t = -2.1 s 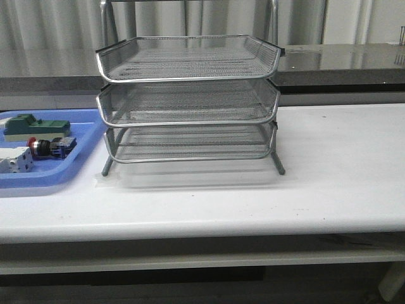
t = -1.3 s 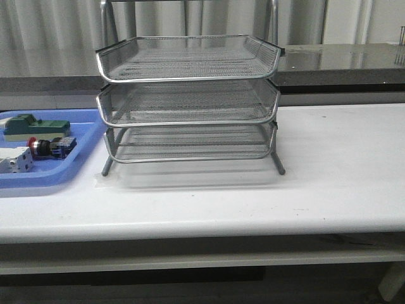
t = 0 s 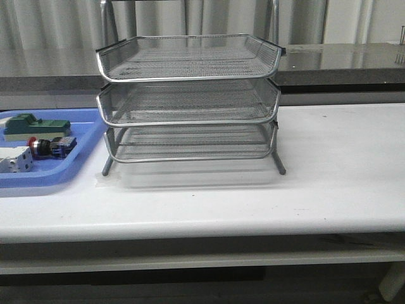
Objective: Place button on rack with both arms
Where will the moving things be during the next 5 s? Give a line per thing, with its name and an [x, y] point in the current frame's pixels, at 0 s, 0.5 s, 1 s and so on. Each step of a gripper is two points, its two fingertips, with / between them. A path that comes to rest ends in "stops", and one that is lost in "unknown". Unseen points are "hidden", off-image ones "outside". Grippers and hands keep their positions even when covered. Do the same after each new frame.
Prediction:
middle silver mesh tray: [188, 102] [188, 102] [188, 102] [188, 102] [188, 102] [187, 103] [187, 112] [187, 121] [186, 128] stops
robot's right gripper: outside outside [324, 61]/[348, 87] [277, 93]/[295, 117] [245, 102]/[261, 124] [252, 115]/[257, 122] [262, 143]/[267, 150] [284, 162]/[291, 170] [282, 163]/[310, 192] [314, 124]/[347, 154] [386, 42]/outside

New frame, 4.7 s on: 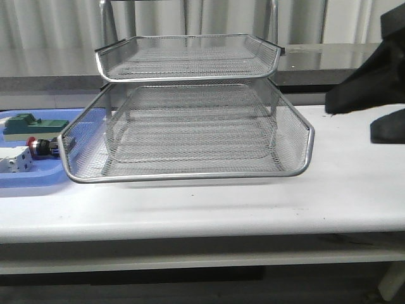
robot's right gripper: [336, 105]/[372, 133] [399, 31]/outside outside outside outside outside outside stops

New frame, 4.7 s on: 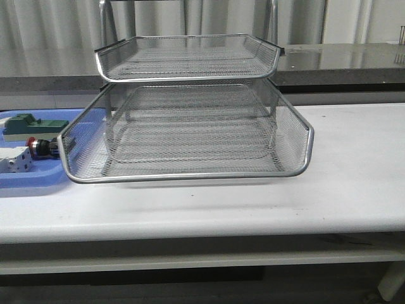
red-capped push button: [51, 148] [51, 148] [51, 148] [51, 148] [51, 148] [51, 148] [51, 148] [50, 147] [49, 145] [36, 118] [21, 68]
robot's left gripper: outside outside outside outside/[10, 48] [19, 81]/[32, 102] [30, 119]/[39, 139] [37, 126]/[46, 147] [41, 131]/[51, 151] [41, 144]/[47, 155] [31, 120]/[39, 127] outside/[11, 47]

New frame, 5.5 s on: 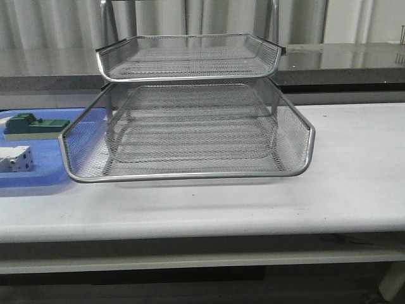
red-capped push button: hidden [138, 10] [196, 120] [196, 129] [197, 137] stops
robot's left gripper: outside [140, 8]/[149, 15] [198, 113]/[206, 124] [197, 124]/[207, 139] [196, 118]/[210, 139] [205, 82]/[224, 99] outside outside outside outside outside

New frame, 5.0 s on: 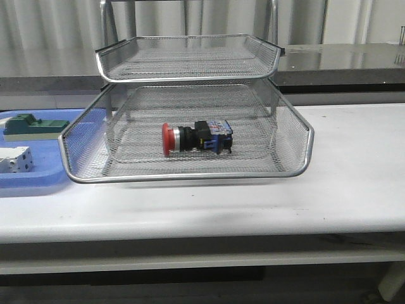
middle silver mesh tray: [186, 129] [186, 129] [186, 129] [186, 129] [186, 129] [186, 129] [186, 128] [187, 115] [188, 104] [188, 100] [188, 100]
red-capped push button: [197, 137] [197, 137] [197, 137] [197, 137] [197, 137] [197, 137] [196, 136] [196, 118] [197, 103] [197, 99] [197, 99]
robot's right gripper: outside outside outside outside [289, 193]/[289, 193] [206, 219]/[206, 219] [197, 220]/[197, 220] [198, 183]/[198, 183] [212, 144]/[212, 144] [218, 141]/[218, 141] [257, 95]/[257, 95]

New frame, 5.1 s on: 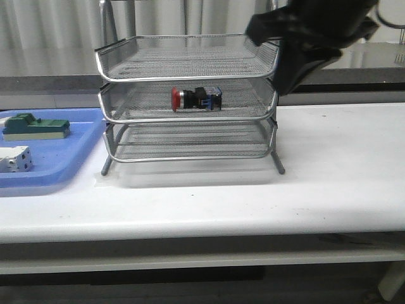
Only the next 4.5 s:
robot's right gripper: [283, 85]/[283, 85] outside outside outside outside outside outside stops

